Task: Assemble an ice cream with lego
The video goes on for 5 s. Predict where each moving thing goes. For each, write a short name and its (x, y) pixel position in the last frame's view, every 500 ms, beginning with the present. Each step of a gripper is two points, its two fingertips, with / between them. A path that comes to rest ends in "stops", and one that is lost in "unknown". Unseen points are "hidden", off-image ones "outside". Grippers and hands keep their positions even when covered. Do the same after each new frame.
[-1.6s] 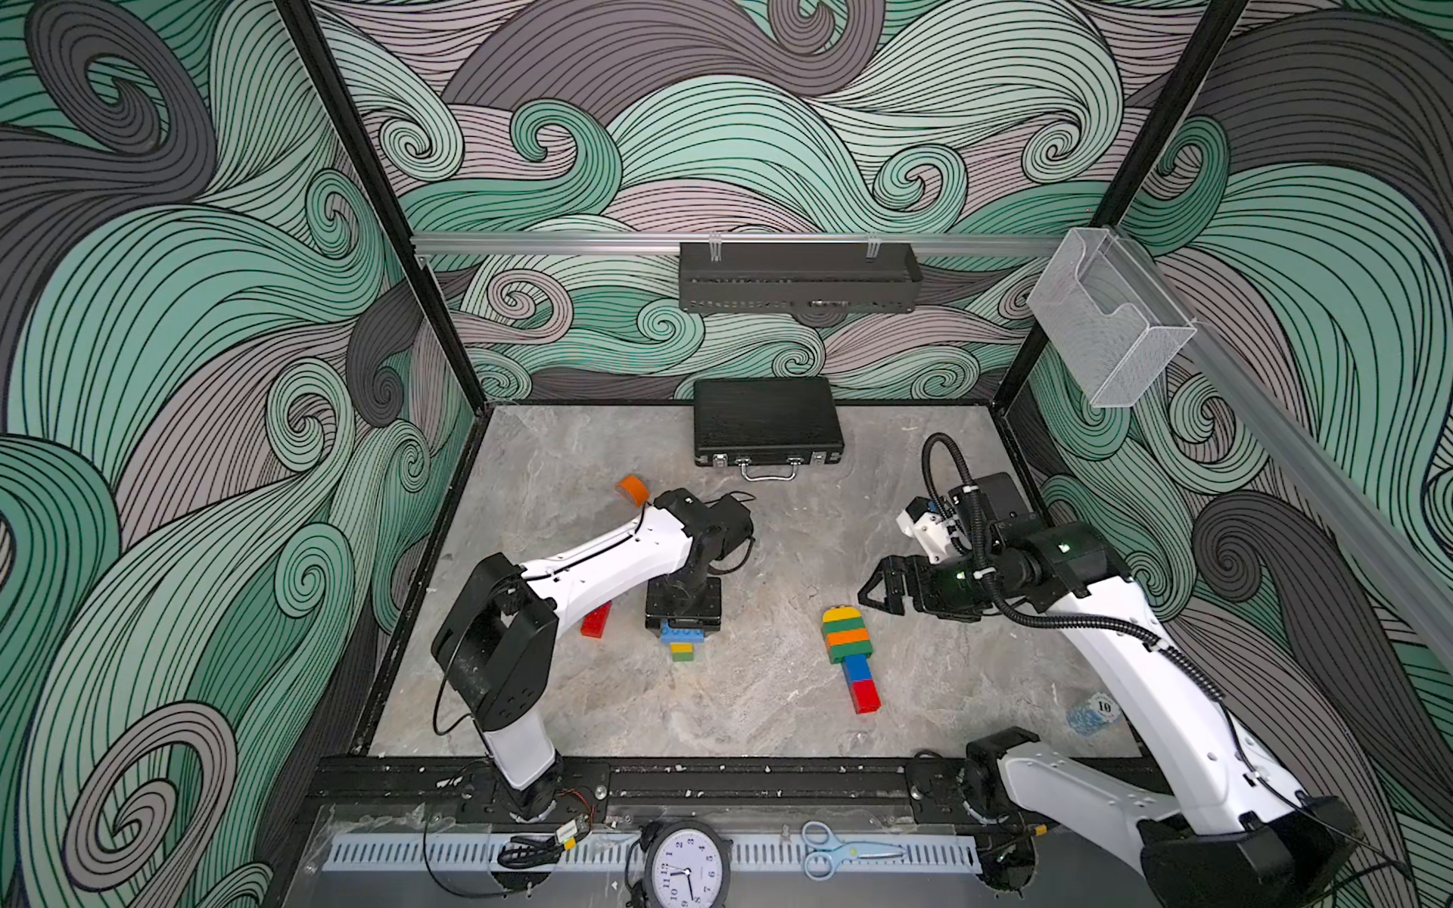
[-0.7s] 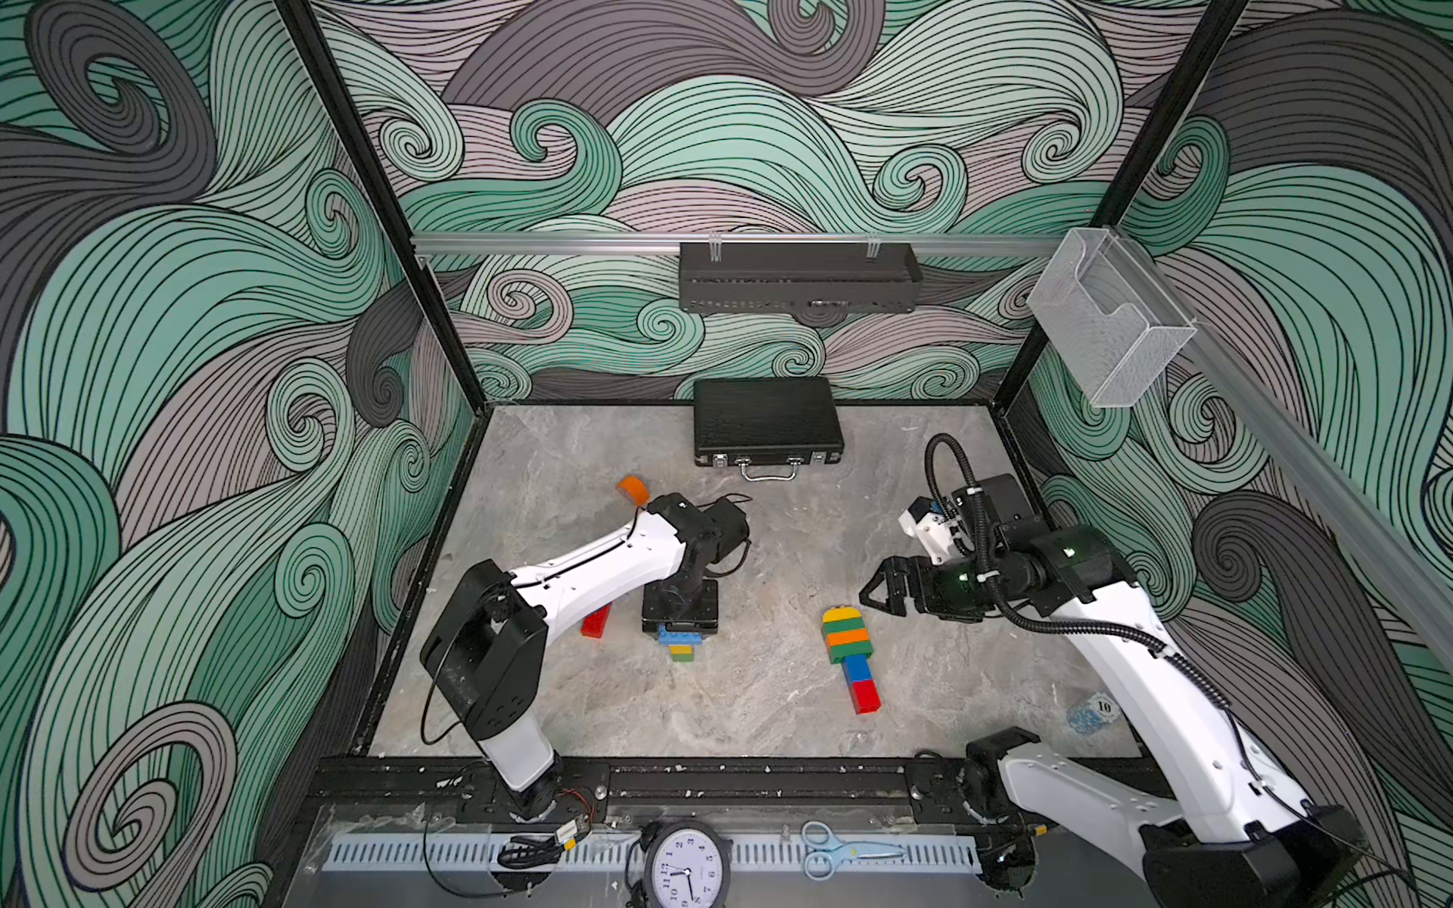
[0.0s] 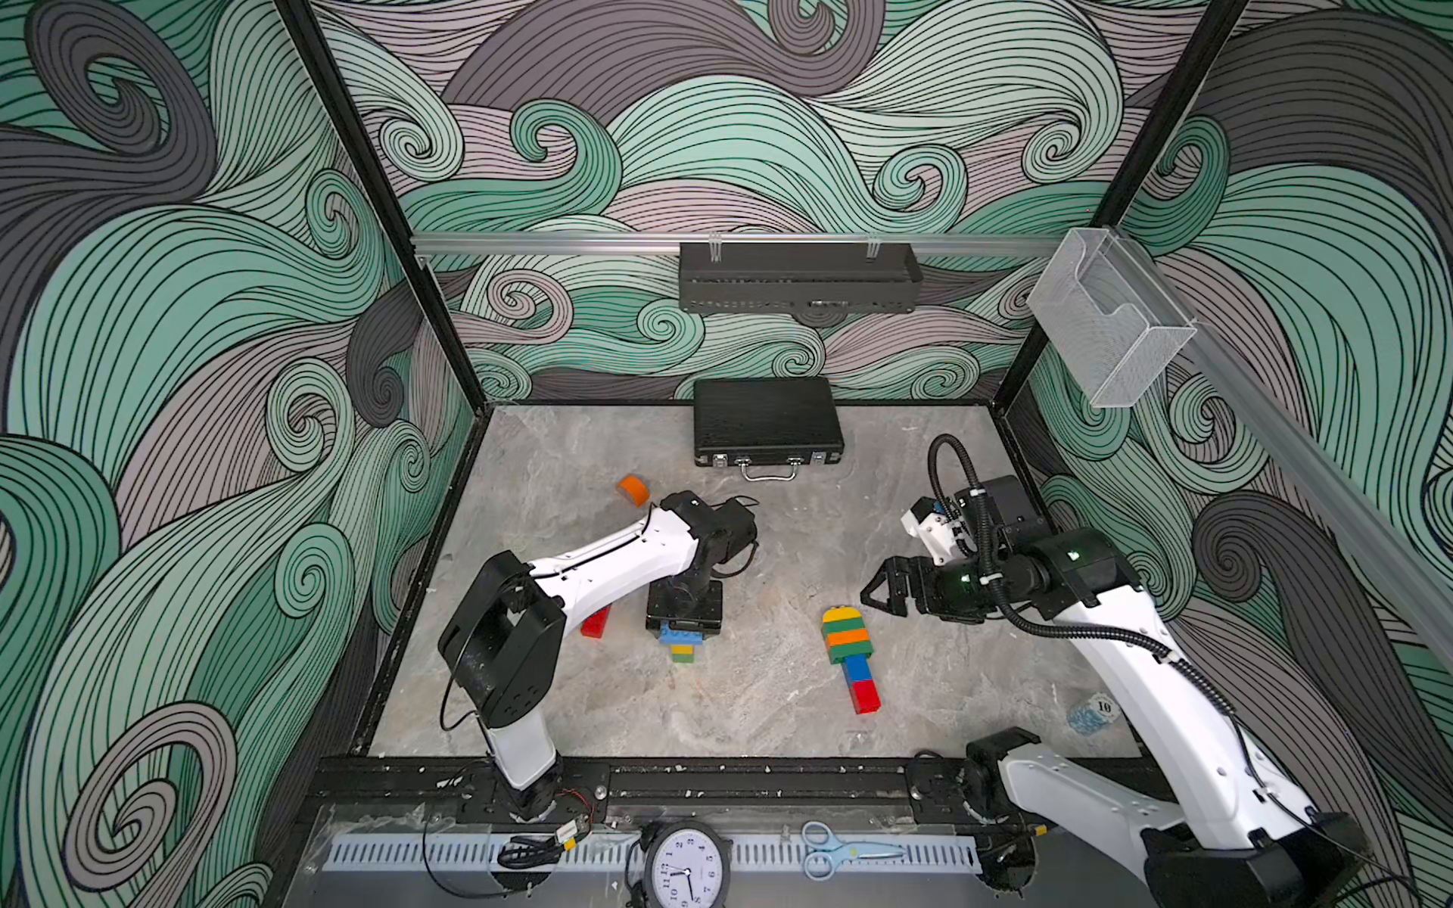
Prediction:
red lego brick: (595, 617) (595, 617) (595, 617) (595, 617) (595, 617) (595, 617) hidden (595, 617) (605, 617) (625, 585) (632, 570)
robot's left gripper: (663, 641)/(700, 644) (664, 638)/(702, 639) (664, 637)/(702, 638) (663, 637)/(704, 638) (659, 633)/(717, 634) (635, 621)/(699, 619) (563, 645)/(623, 622) (559, 634)/(607, 600) (594, 627)/(640, 595) (637, 579)/(682, 553) (609, 578)/(661, 567)

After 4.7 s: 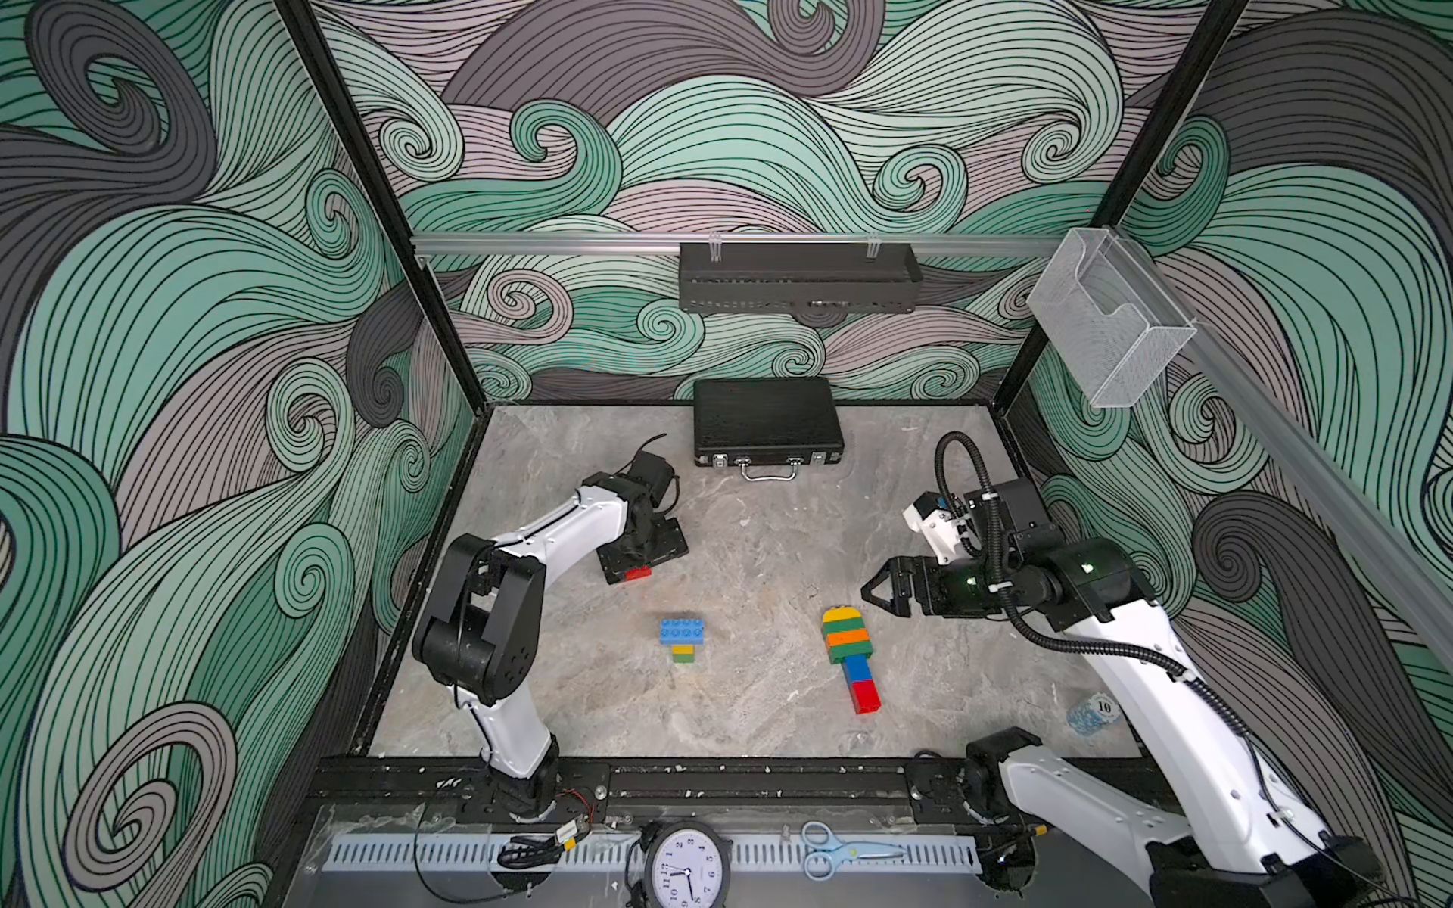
red lego brick: (633, 570) (632, 570) (631, 570) (633, 570) (633, 570) (635, 570) (638, 572) (670, 606) (680, 622) stops
robot's left gripper: (626, 575)/(675, 555) (610, 581)/(662, 574) (612, 569)/(656, 561) (613, 570)/(654, 562) (615, 571)/(651, 564) (616, 569)/(649, 562) (621, 570)/(658, 564) (657, 602)/(696, 601) (665, 619)/(705, 621) stops
robot's right gripper: (864, 593)/(914, 596) (862, 593)/(913, 597) (862, 593)/(913, 597) (862, 593)/(913, 597) (863, 592)/(913, 596) (863, 592)/(914, 596) (862, 593)/(911, 597) (859, 600)/(907, 607) (849, 608)/(893, 617) stops

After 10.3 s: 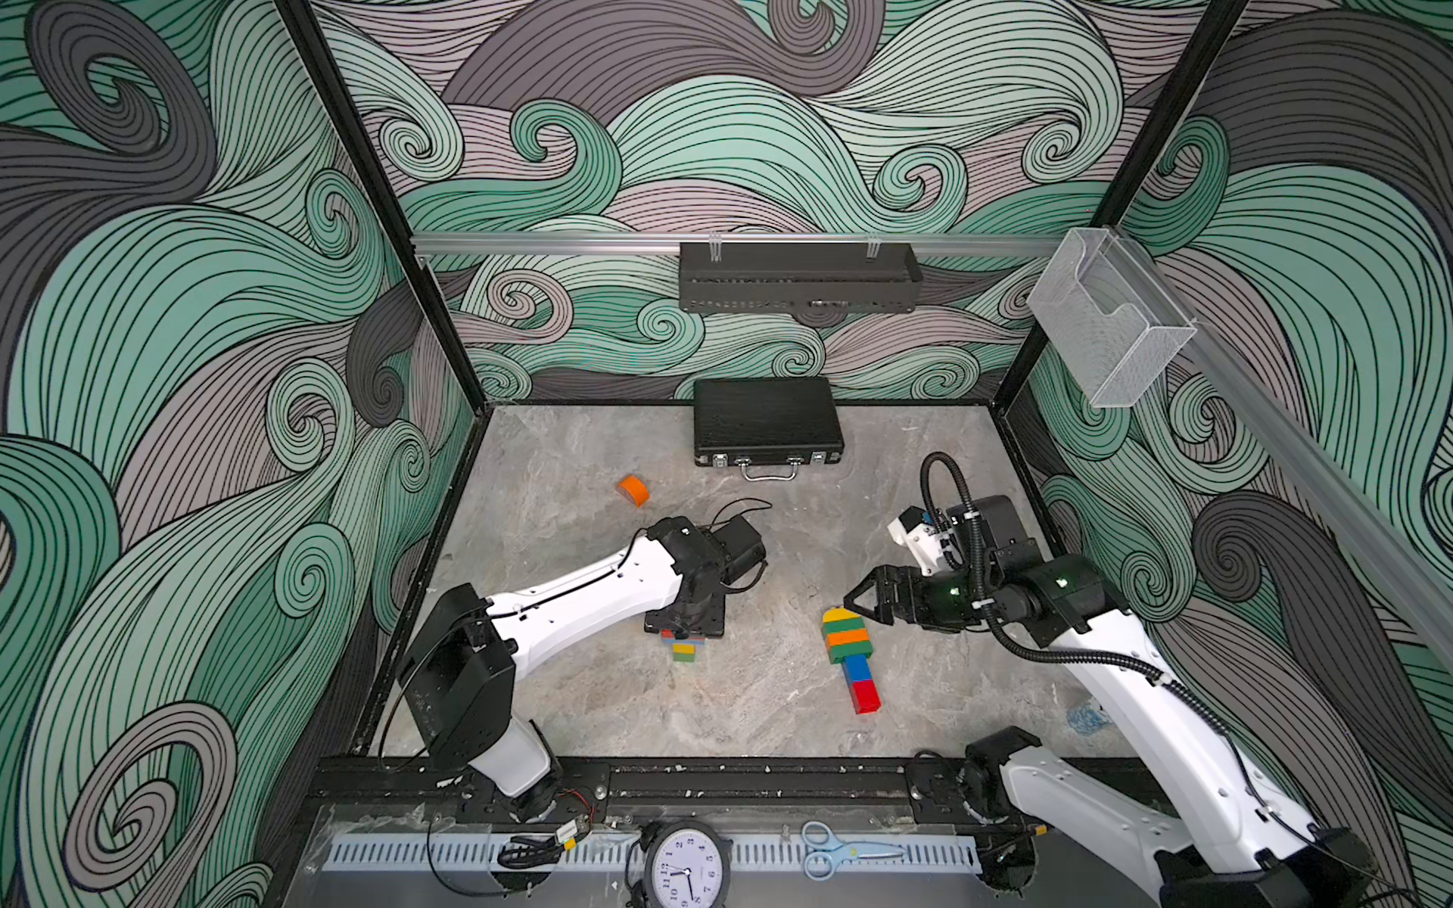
robot's left gripper: (664, 624)/(704, 627) (660, 624)/(705, 628) (654, 624)/(708, 629) (634, 580)/(696, 578) (619, 522)/(666, 509) (617, 502)/(653, 489) (619, 495)/(653, 483) (619, 495)/(650, 483) (622, 495)/(646, 485) stops

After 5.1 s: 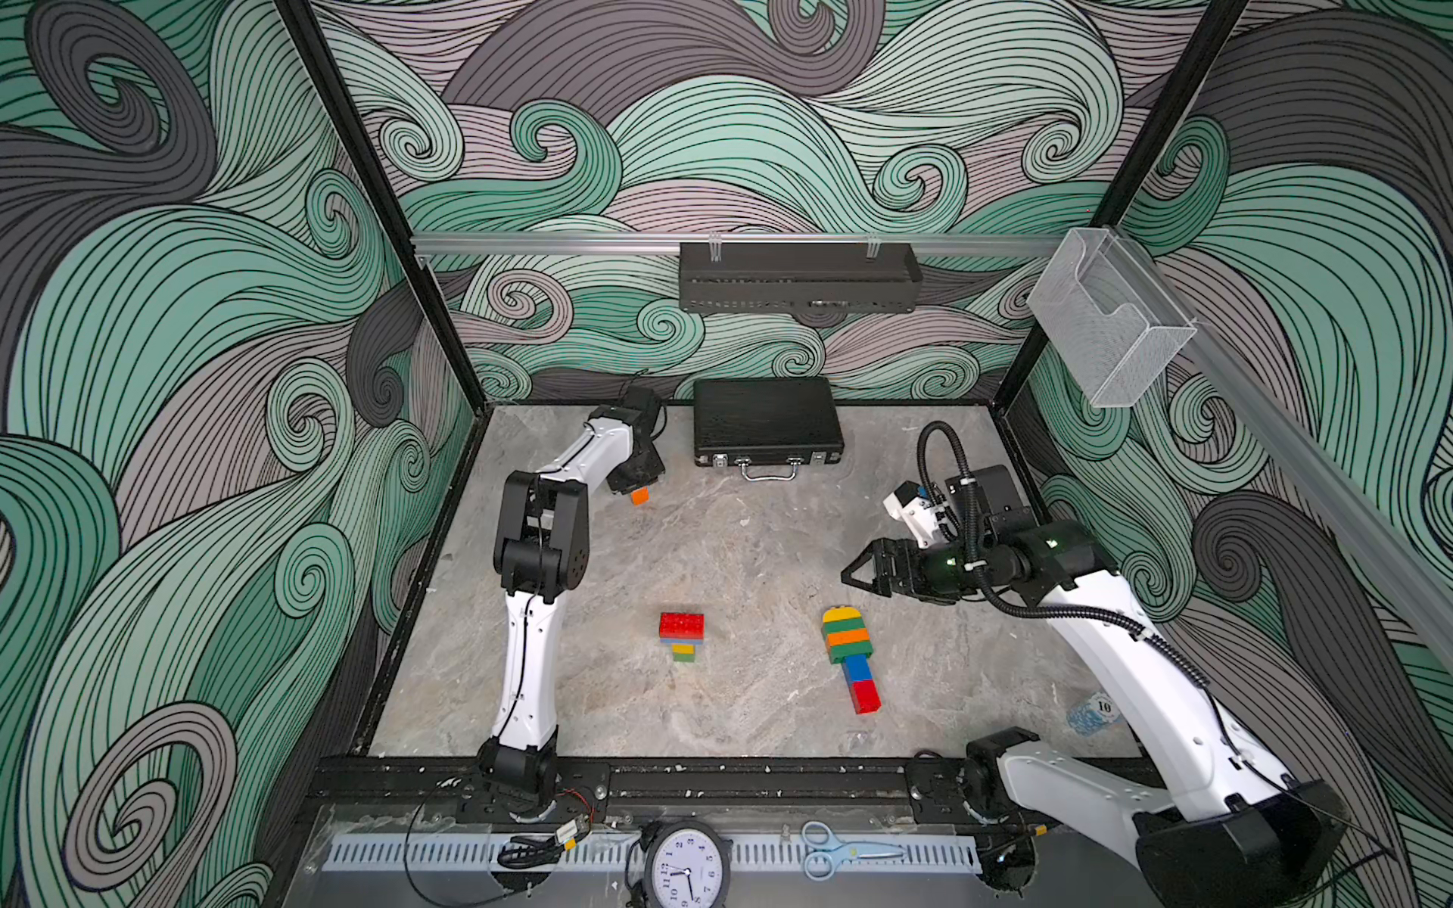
orange rounded lego brick: (636, 490) (629, 520) (604, 574) (619, 579) (654, 584) (677, 579) (678, 602) (684, 612) stops
robot's left gripper: (629, 487)/(641, 482) (622, 517)/(635, 512) (597, 570)/(611, 563) (615, 570)/(629, 561) (641, 582)/(659, 581) (662, 584)/(673, 598) (665, 600)/(668, 618) (675, 603)/(674, 621) stops

